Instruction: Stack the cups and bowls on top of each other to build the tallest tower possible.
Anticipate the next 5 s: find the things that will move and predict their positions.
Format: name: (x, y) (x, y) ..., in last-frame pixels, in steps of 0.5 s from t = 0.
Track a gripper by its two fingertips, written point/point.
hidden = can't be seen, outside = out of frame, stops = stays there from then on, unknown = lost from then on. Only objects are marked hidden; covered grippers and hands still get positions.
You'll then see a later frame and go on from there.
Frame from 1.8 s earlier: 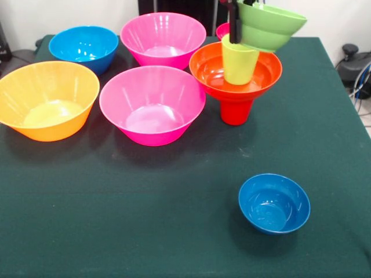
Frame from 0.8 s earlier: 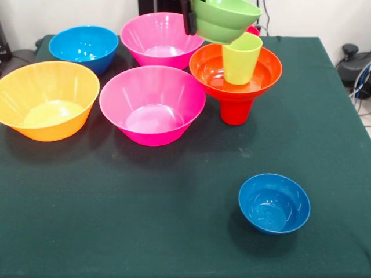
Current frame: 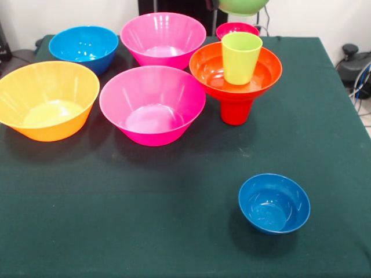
light green bowl: (243, 1) (254, 3) (242, 18) (242, 23) (247, 22) (246, 22) (248, 20) (248, 23) (246, 31) (245, 31) (242, 22)
gripper: (224, 2)/(224, 2) (232, 17)/(232, 17) (222, 36)/(222, 36) (224, 41)/(224, 41) (228, 40)/(228, 40) (227, 41)/(227, 41) (228, 36)/(228, 36) (230, 41)/(230, 41) (228, 49)/(228, 49) (227, 48)/(227, 48) (223, 38)/(223, 38)

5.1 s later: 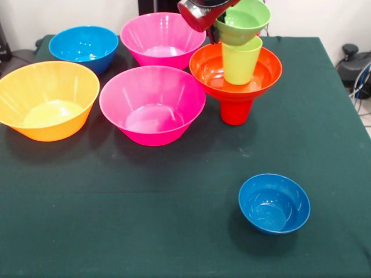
light green bowl: (241, 20) (242, 16) (243, 16) (243, 16) (243, 16) (247, 19) (254, 21) (259, 20) (252, 21) (248, 23) (251, 24)
gripper: (222, 36)/(222, 36) (223, 30)/(223, 30) (224, 30)/(224, 30) (224, 30)/(224, 30) (224, 30)/(224, 30) (230, 35)/(230, 35) (239, 37)/(239, 37) (241, 37)/(241, 37) (235, 37)/(235, 37) (230, 40)/(230, 40) (234, 40)/(234, 40)

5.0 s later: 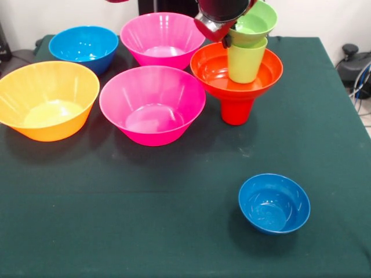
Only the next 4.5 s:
light green bowl: (251, 24) (254, 28) (252, 27) (252, 27) (252, 27) (252, 27) (252, 27) (218, 14) hidden hidden
yellow-green cup: (246, 57) (246, 58) (245, 55) (245, 55) (245, 55) (245, 55) (245, 54) (221, 47) (227, 47) (227, 47)
red-orange bowl: (237, 71) (237, 71) (236, 69) (236, 69) (236, 69) (236, 69) (236, 68) (228, 63) stops
pink cup: hidden hidden hidden hidden hidden (237, 44) (237, 44) (228, 27) (216, 20) hidden
gripper: (234, 40)/(234, 40) (237, 45)/(237, 45) (244, 38)/(230, 53) (245, 37)/(230, 53) (245, 37)/(230, 53) (249, 33)/(234, 50) (261, 14)/(245, 31) (261, 2)/(243, 20) (261, 2)/(243, 20) (250, 17)/(232, 34)

